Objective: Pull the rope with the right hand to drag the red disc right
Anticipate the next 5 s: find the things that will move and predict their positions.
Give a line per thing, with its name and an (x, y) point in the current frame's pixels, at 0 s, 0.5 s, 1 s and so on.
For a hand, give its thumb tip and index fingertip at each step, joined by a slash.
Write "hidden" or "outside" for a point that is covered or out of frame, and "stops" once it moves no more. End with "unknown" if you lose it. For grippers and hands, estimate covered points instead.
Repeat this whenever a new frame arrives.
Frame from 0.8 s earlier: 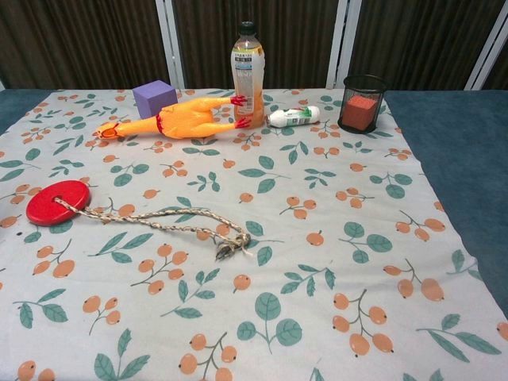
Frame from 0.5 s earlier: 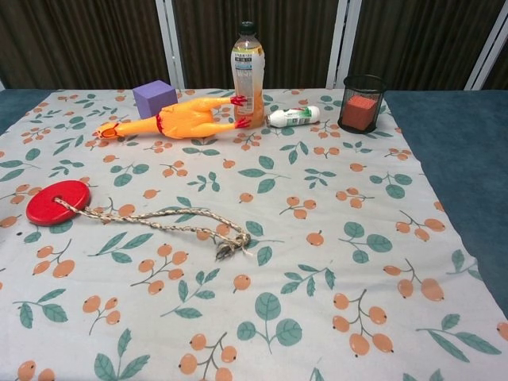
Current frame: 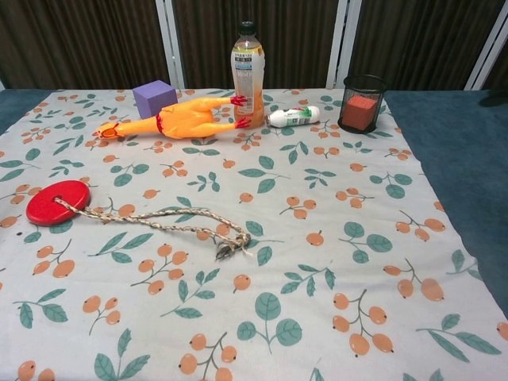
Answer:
red disc: (59, 202) (59, 202) (59, 202) (59, 202) (63, 203) (87, 206) (183, 214) (284, 211) (344, 209) stops
braided beige rope: (165, 224) (165, 224) (165, 224) (165, 224) (171, 220) (200, 210) (306, 187) (393, 174) (438, 163) (408, 170) (379, 187)
right robot hand: (506, 179)/(479, 104) (329, 220)/(266, 130) (244, 287)/(187, 209) (252, 295)/(199, 221) (260, 279)/(241, 230) (289, 246)/(300, 226) (397, 170)/(418, 183) outside outside (415, 130)/(416, 112) (372, 179)/(352, 121)

